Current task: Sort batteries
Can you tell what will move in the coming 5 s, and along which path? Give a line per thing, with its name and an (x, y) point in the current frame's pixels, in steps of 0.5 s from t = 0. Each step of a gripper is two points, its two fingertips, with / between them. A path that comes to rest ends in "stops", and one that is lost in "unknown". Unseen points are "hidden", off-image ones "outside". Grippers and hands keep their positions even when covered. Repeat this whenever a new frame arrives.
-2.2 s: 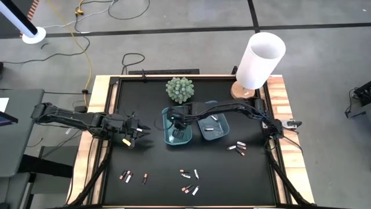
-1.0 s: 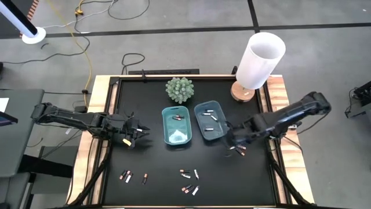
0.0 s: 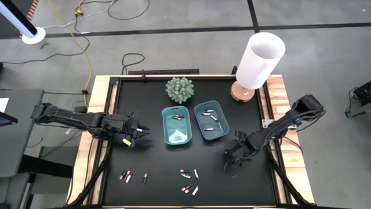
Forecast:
right gripper: (230, 146)/(232, 151) (231, 146)/(232, 149) (224, 139)/(225, 142) (216, 130)/(216, 133) (208, 121)/(207, 124) (206, 119)/(205, 123) (206, 119)/(205, 123) (206, 120)/(205, 123) (206, 119)/(205, 123) (208, 118)/(206, 123) (217, 124)/(217, 129)

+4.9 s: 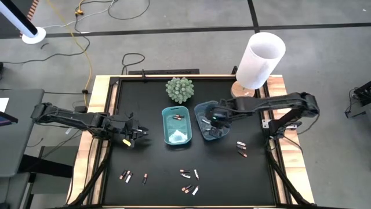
right gripper: (213, 120)/(212, 125) (234, 138)/(237, 143) (237, 139)/(239, 144) (239, 140)/(241, 146) (239, 141)/(241, 146) (240, 141)/(241, 146) (240, 141)/(241, 146) (241, 142)/(241, 145) (241, 139)/(242, 142) (228, 124)/(228, 127) (209, 119)/(208, 122)

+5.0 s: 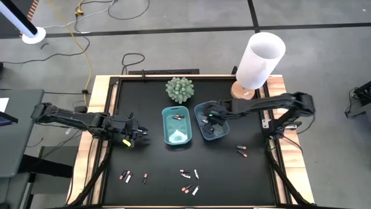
right gripper: (209, 119)/(208, 122) (208, 120)/(208, 124) (210, 118)/(210, 121) (214, 118)/(213, 121) (212, 120)/(211, 124) (214, 120)/(214, 126) (226, 125)/(227, 130) (237, 137)/(239, 142) (240, 145)/(243, 150) stops

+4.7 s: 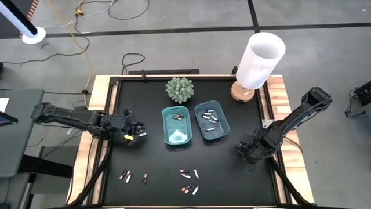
black and copper battery: hidden hidden hidden hidden hidden hidden (235, 122) hidden hidden hidden (181, 124)
right gripper: (239, 146)/(242, 150) (238, 146)/(241, 150) (239, 145)/(241, 150) (240, 146)/(241, 149) (240, 144)/(241, 147) (239, 136)/(240, 140) (216, 118)/(217, 121) (188, 115)/(188, 119) (185, 118)/(184, 122) (181, 121)/(181, 126) (190, 116)/(189, 121)

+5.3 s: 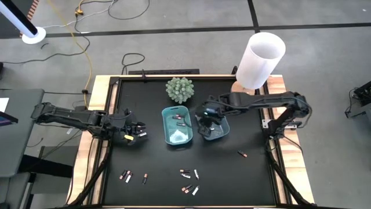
right gripper: (202, 120)/(201, 125) (217, 129)/(218, 135) (231, 142)/(232, 147) (235, 146)/(237, 152) (239, 150)/(241, 156) (240, 151)/(242, 156) (240, 151)/(241, 154) (234, 144)/(235, 147) (216, 127)/(217, 131) (184, 116)/(183, 120) (175, 124)/(174, 127)

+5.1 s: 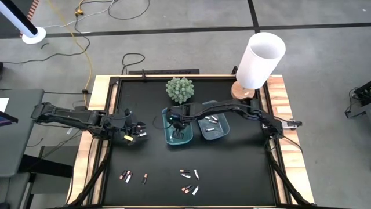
left gripper: (146, 128)/(146, 124) (146, 128)/(146, 124) (146, 128)/(146, 124) (145, 127)/(145, 123) (145, 125)/(144, 122) (141, 124)/(141, 120) (141, 132)/(142, 127) (140, 138)/(141, 132) (140, 136)/(141, 132) (140, 135)/(140, 130) (140, 133)/(141, 129)
right gripper: (173, 125)/(173, 129) (174, 123)/(173, 128) (182, 116)/(181, 121) (200, 124)/(198, 129) (219, 132)/(216, 137) (225, 135)/(222, 140) stops

